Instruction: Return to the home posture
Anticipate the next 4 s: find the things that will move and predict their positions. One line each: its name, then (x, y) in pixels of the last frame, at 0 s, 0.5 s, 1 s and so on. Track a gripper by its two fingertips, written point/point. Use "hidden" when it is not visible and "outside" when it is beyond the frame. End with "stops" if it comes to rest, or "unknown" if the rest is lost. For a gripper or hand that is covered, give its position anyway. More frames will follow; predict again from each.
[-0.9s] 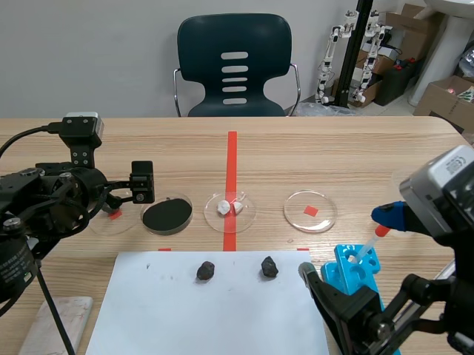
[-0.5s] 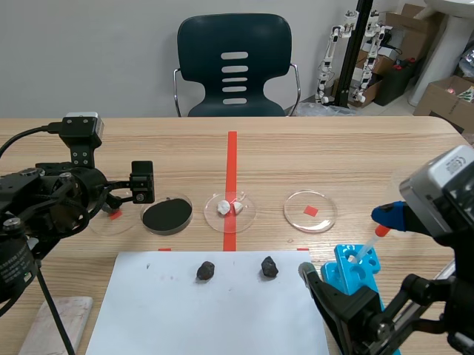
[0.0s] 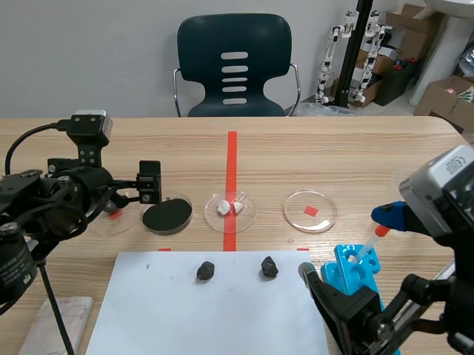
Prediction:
robot's left gripper: (102, 171)/(154, 171) (113, 169)/(169, 180) (109, 138)/(180, 169) (104, 170)/(185, 229) (75, 199)/(161, 272) (55, 193)/(141, 264) stops

